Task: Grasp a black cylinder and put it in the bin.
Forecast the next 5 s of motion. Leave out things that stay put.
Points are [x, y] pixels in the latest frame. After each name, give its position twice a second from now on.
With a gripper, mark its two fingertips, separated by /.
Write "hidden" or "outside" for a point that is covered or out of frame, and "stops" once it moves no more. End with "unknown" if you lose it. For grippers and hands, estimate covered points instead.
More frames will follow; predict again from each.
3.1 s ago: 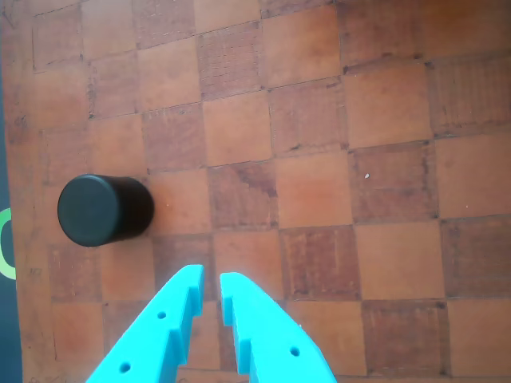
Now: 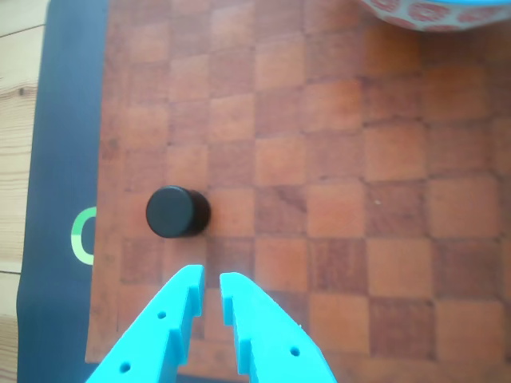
black cylinder: [178, 211] [219, 212] [259, 213] [293, 232] [307, 272] [282, 285] [267, 288] [267, 275] [283, 280] [274, 281] [267, 282]
turquoise gripper: [199, 267]/[225, 274] [199, 267]/[276, 272] [199, 267]/[328, 270] [199, 267]/[362, 269] [199, 267]/[369, 271] [199, 267]/[369, 271] [199, 267]/[368, 271] [199, 267]/[368, 271] [199, 267]/[350, 269] [199, 267]/[340, 268] [199, 267]/[331, 267]

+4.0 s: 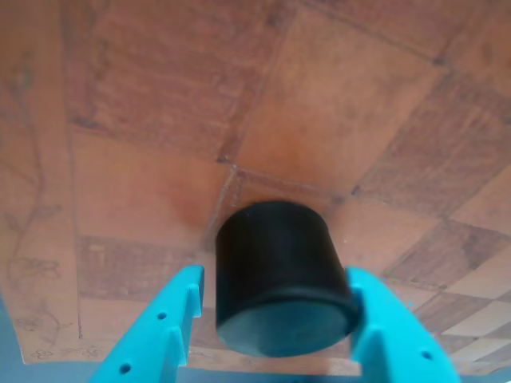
black cylinder: [283, 280] [274, 281] [267, 282] [267, 282] [269, 265] [271, 244] [273, 222] [275, 201] [273, 143] [338, 107] [402, 70]
turquoise gripper: [199, 267]/[350, 269] [199, 267]/[340, 268] [199, 267]/[331, 267] [199, 267]/[331, 267] [199, 267]/[337, 268] [199, 267]/[345, 268] [199, 267]/[352, 269] [199, 267]/[359, 270] [199, 267]/[225, 274] stops

